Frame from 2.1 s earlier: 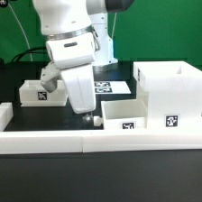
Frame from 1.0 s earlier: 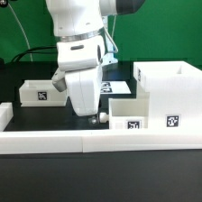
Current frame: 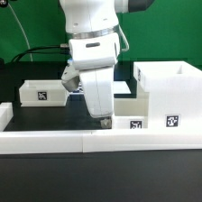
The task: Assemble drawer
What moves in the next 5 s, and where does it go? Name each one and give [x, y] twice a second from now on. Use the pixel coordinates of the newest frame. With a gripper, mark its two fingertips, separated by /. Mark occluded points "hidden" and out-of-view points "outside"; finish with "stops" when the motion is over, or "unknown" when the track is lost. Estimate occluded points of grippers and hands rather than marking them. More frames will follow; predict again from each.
white drawer with knob: [133, 116] [133, 116] [135, 116] [147, 116] [149, 116] [149, 116] [154, 116] stops
gripper: [106, 125]/[105, 109] [103, 124]/[105, 110] [107, 124]/[103, 109] [127, 125]/[122, 110] [102, 121]/[100, 106] [111, 120]/[109, 105] [123, 118]/[121, 103] [100, 120]/[100, 105] [81, 103]/[85, 91] [71, 97]/[78, 87] [61, 96]/[76, 86]

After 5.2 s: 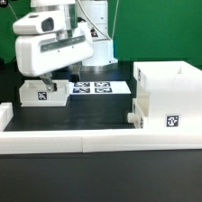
white drawer with knob and side rails: [44, 93] [44, 93] [44, 93] [44, 93] [44, 93] [44, 93] [45, 93] [51, 90] [65, 80] [73, 80] [79, 82]
gripper: [52, 90]/[72, 82] [48, 81]/[74, 76] [48, 82]/[76, 78] [53, 87]/[80, 85] [54, 95]/[80, 94] [57, 96]/[72, 95] [64, 96]/[65, 96] [65, 96]/[67, 95] [83, 81]/[85, 81] [99, 80]/[101, 80] [100, 82]/[102, 81]

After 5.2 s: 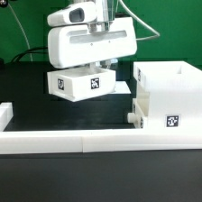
white drawer with knob and side rails: [82, 83] [92, 86] [100, 87] [106, 90] [113, 97] [114, 97] [114, 96] [115, 96] [116, 96] [118, 97] [120, 97]
gripper: [98, 83]/[99, 83] [101, 86]/[101, 85] [99, 86]/[99, 86] [101, 90]/[101, 89] [108, 96]/[108, 95] [108, 96]/[108, 95] [110, 93]/[110, 92] [109, 94]/[109, 94] [110, 94]/[110, 94] [112, 94]/[112, 94] [113, 94]/[113, 94]

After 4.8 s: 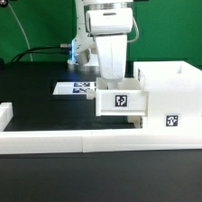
white drawer with knob and side rails: [119, 97] [121, 97] [121, 97] [121, 97] [121, 98] [121, 98] [120, 98] [121, 98] [122, 97] [123, 97] [124, 98]
gripper: [112, 94]/[112, 94] [114, 94]/[114, 94] [114, 95]/[114, 94] [114, 95]/[114, 94] [114, 95]/[114, 94] [114, 95]/[113, 94] [113, 95]/[112, 94] [110, 96]/[109, 95] [112, 96]/[111, 95] [114, 95]/[114, 95] [118, 95]/[118, 95]

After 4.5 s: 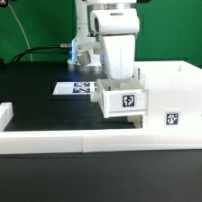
white drawer with knob and side rails: [123, 97] [124, 98] [126, 98] [127, 97] [127, 97] [128, 97] stops
gripper: [114, 95]/[114, 95] [118, 95]/[118, 95] [118, 95]/[117, 95] [121, 94]/[121, 94] [120, 94]/[119, 94] [119, 95]/[119, 94] [121, 95]/[120, 94] [121, 94]/[121, 93] [119, 82]/[116, 77] [102, 72]/[100, 67] [91, 82]/[89, 76]

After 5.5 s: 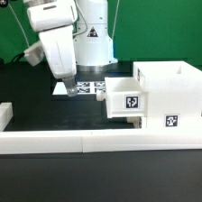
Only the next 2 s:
white drawer with knob and side rails: [129, 97] [135, 97] [142, 97] [152, 96] [161, 96]
gripper: [72, 94]/[71, 86] [93, 98]/[93, 88] [104, 100]/[106, 89] [119, 103]/[119, 91] [125, 103]/[125, 91]

